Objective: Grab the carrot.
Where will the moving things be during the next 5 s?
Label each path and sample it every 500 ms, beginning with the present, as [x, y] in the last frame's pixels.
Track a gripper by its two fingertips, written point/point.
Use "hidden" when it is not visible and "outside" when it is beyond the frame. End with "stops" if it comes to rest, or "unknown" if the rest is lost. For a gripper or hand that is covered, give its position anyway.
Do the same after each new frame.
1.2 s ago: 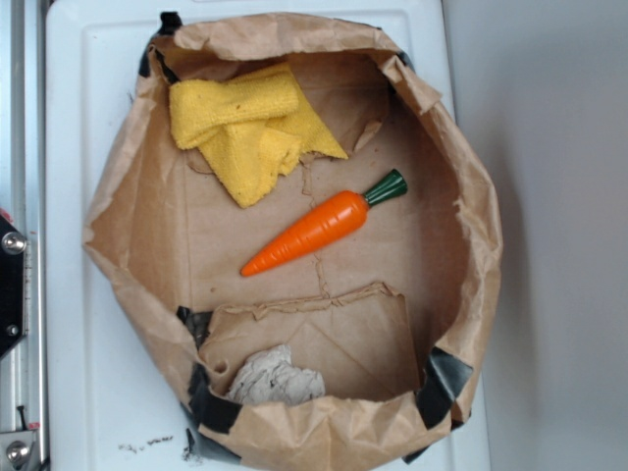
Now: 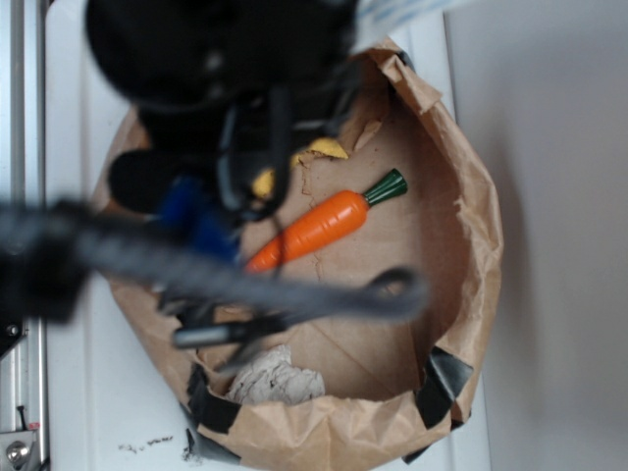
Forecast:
black robot gripper: [220, 88]/[216, 275] [181, 116]/[177, 289] [182, 138]/[181, 294] [236, 154]/[241, 289] [259, 175]/[271, 290] [247, 186]/[260, 290] [288, 187]/[304, 283] [331, 185]/[351, 272] [358, 189]/[376, 248] [352, 194]/[364, 232] [307, 186]/[316, 233]

